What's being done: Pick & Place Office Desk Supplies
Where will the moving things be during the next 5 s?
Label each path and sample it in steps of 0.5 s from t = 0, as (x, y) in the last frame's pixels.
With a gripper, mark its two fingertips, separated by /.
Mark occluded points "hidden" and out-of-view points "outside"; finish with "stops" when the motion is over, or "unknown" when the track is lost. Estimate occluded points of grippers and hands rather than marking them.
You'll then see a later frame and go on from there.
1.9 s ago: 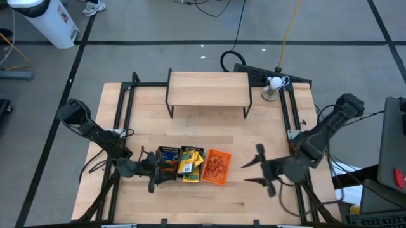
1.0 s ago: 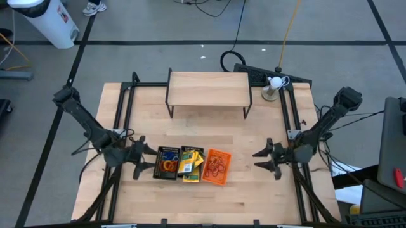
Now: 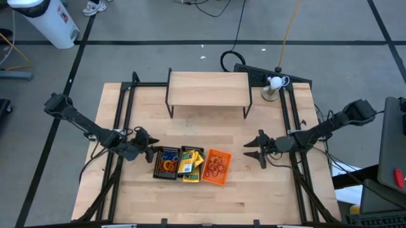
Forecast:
orange basket with rings: (216, 167) (216, 167) (216, 167) (216, 167) (217, 166) (222, 156) (232, 130) (236, 107) (233, 95) (235, 89) (233, 91)
robot's left gripper: (159, 141)/(163, 147) (162, 143)/(165, 149) (162, 147)/(165, 153) (163, 148)/(165, 154) stops
robot's right gripper: (244, 152)/(244, 146) (229, 149)/(230, 142) (221, 153)/(222, 147) (221, 154)/(222, 148) (222, 157)/(223, 152) (224, 148)/(224, 148) (241, 116)/(241, 116) (243, 96)/(243, 96) (238, 83)/(238, 83) (240, 77)/(240, 77) (236, 79)/(236, 79)

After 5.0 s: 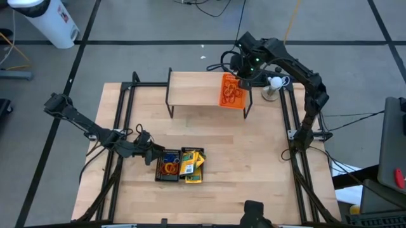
robot's left gripper: (165, 149)/(167, 154) (166, 149)/(167, 154) (166, 149)/(167, 154) (166, 149)/(167, 154) (166, 149)/(167, 154) (166, 149)/(167, 154) (166, 149)/(167, 154) (166, 149)/(167, 154) (168, 149)/(167, 156) (171, 153)/(169, 163) (176, 152)/(175, 162)
robot's right gripper: (236, 79)/(236, 79) (236, 79)/(236, 79) (236, 83)/(236, 83) (236, 76)/(236, 76) (236, 77)/(236, 77) (237, 77)/(238, 73) (238, 73)/(239, 67) (231, 93)/(232, 86) (217, 164)/(216, 157) (211, 178)/(210, 171) (207, 202)/(204, 195)

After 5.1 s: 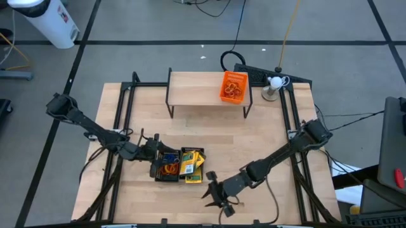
black basket with scissors: (168, 165) (168, 165) (168, 165) (168, 165) (168, 165) (171, 164) (178, 161) (178, 161) (180, 160) (183, 158) (184, 157)
black basket with yellow crayon boxes: (192, 165) (192, 165) (192, 163) (192, 161) (192, 161) (195, 161) (202, 159) (202, 159) (204, 159) stops
robot's left gripper: (176, 152)/(176, 162) (177, 152)/(176, 162) (175, 153)/(174, 163) (163, 151)/(163, 153) (146, 164)/(146, 164) (157, 171)/(157, 171) (168, 166)/(168, 166) (168, 166)/(168, 166) (169, 164)/(169, 164) (173, 161)/(173, 161) (174, 158)/(174, 158)
robot's right gripper: (205, 205)/(202, 198) (196, 196)/(194, 190) (194, 182)/(193, 175) (200, 159)/(200, 152) (206, 152)/(207, 145) (209, 151)/(210, 144) (223, 150)/(224, 143) (222, 160)/(223, 158) (219, 162)/(219, 162) (218, 161)/(218, 161) (212, 164)/(212, 164)

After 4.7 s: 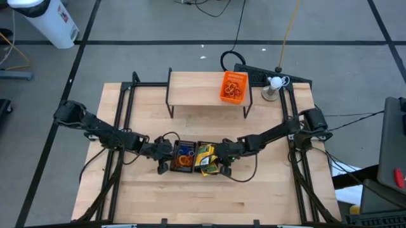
robot's left gripper: (174, 159)/(174, 159) (175, 158)/(175, 158) (177, 158)/(177, 158) (177, 157)/(177, 157) (174, 157)/(174, 157) (172, 158)/(172, 158) (165, 159)/(165, 161) (162, 166)/(163, 173) (170, 169)/(172, 176) (176, 167)/(176, 174) (177, 168)/(177, 175)
robot's right gripper: (216, 162)/(216, 162) (212, 164)/(212, 164) (212, 164)/(212, 164) (210, 164)/(210, 164) (214, 163)/(214, 163) (219, 163)/(219, 163) (225, 160)/(226, 158) (226, 153)/(227, 148) (229, 153)/(231, 148) (227, 155)/(229, 151) (226, 155)/(227, 151)

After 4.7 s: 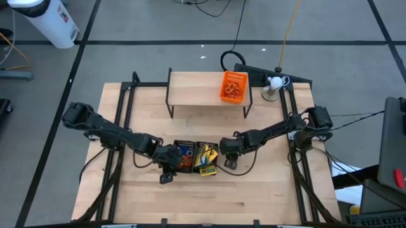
black basket with scissors: (183, 156) (182, 156) (182, 155) (182, 151) (182, 142) (182, 132) (182, 120) (181, 107) (180, 98) (181, 92) (182, 88)
robot's left gripper: (176, 167)/(176, 175) (178, 168)/(178, 175) (178, 168)/(178, 174) (179, 171)/(179, 172) (180, 162)/(180, 162) (179, 145)/(179, 145) (179, 132)/(179, 132) (179, 119)/(179, 120) (177, 109)/(177, 109) (178, 102)/(178, 103) (178, 99)/(178, 99)

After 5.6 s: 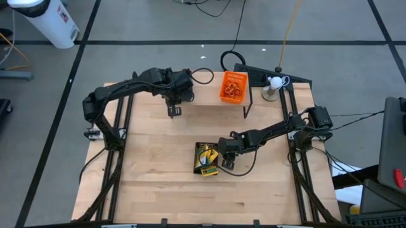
robot's left gripper: (178, 98)/(178, 100) (177, 99)/(177, 101) (179, 114)/(179, 120) (187, 147)/(187, 155) (191, 154)/(191, 162) (199, 166)/(198, 174) (200, 179)/(200, 187) (201, 180)/(200, 188) (204, 162)/(203, 170) (202, 168)/(201, 175) (204, 168)/(204, 175)
robot's right gripper: (223, 155)/(224, 151) (224, 155)/(226, 151) (233, 155)/(235, 151) (244, 165)/(245, 161) (244, 170)/(246, 166) (241, 169)/(243, 165) stops

